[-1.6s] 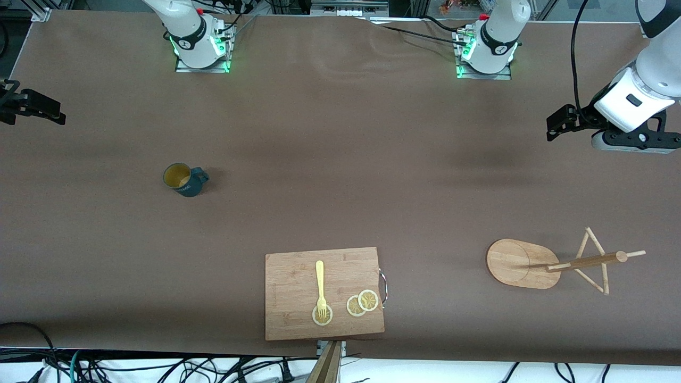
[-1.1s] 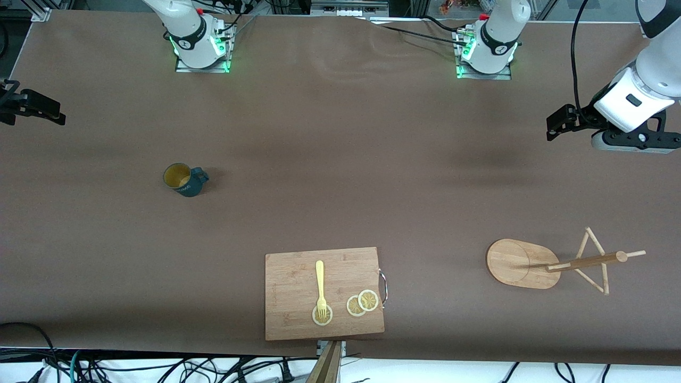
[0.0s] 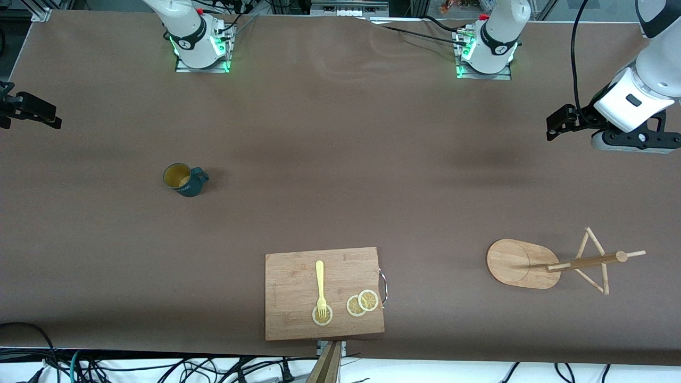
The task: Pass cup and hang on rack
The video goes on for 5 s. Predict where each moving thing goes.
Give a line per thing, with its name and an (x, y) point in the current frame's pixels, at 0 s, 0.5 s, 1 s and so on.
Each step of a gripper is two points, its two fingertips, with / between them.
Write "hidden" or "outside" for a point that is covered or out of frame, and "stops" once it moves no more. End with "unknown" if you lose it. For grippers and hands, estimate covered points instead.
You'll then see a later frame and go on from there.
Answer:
robot's right gripper: (11, 124)/(58, 124) (11, 125)/(58, 125) (9, 127)/(56, 127) (12, 128)/(58, 128) (29, 139)/(73, 138) (73, 165)/(110, 163) (114, 178)/(146, 176) (136, 175)/(165, 175) (143, 175)/(171, 174) (148, 179)/(176, 178) (158, 180)/(172, 179)

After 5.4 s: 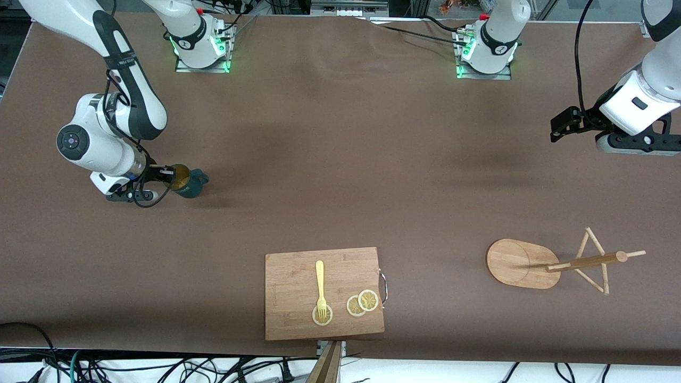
teal mug with yellow interior: (185, 181) (201, 197) (276, 197) (346, 196) (369, 180) (393, 164) stops
robot's left gripper: (553, 138)/(594, 140) (553, 138)/(594, 140) (553, 138)/(594, 140) (553, 138)/(594, 140) (552, 135)/(593, 138) (541, 121)/(582, 125) (524, 116)/(561, 126) (543, 121)/(582, 133) (539, 144)/(578, 148) (476, 150)/(508, 164) (462, 166)/(485, 191)
robot's right gripper: (168, 181)/(170, 181) (182, 196)/(183, 196) (263, 197)/(265, 197) (334, 189)/(335, 189) (370, 165)/(371, 165) (381, 157)/(383, 157) (369, 153)/(390, 161) (325, 164)/(358, 170) (241, 188)/(279, 185) (148, 200)/(189, 193) (60, 173)/(105, 170)

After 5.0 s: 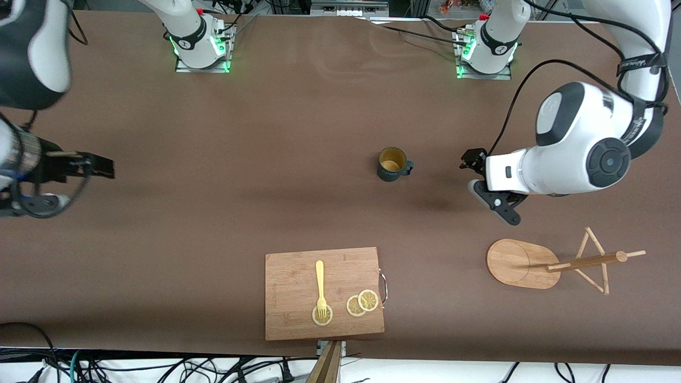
teal mug with yellow interior: (394, 164) (394, 164) (394, 164) (394, 164) (394, 164) (395, 165) (409, 172) (444, 177) (494, 179) (534, 183) (557, 193)
robot's left gripper: (463, 165)/(488, 188) (433, 168)/(441, 198) (427, 152)/(426, 181) (416, 152)/(414, 178) (408, 154)/(407, 178) (404, 164)/(403, 173) (411, 168)/(411, 175) (446, 175)/(446, 182) (510, 168)/(510, 174) (546, 171)/(543, 176) (569, 182)/(566, 184)
robot's right gripper: (66, 177)/(110, 173) outside/(46, 136) outside/(34, 119) outside/(46, 119) stops

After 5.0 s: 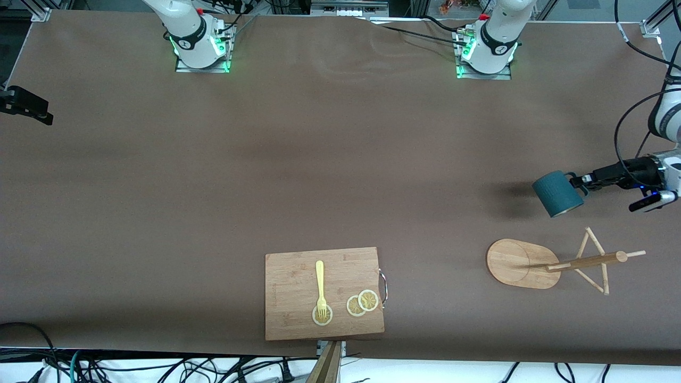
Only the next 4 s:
teal mug with yellow interior: (559, 194) (575, 197) (582, 216) (592, 233) (584, 235) stops
robot's left gripper: (571, 182)/(568, 185) (589, 185)/(585, 185) (596, 204)/(591, 203) (608, 222)/(603, 220) (601, 226)/(597, 224) (608, 225)/(602, 218) (579, 196)/(609, 198) (517, 172)/(559, 181) (518, 174)/(560, 182)

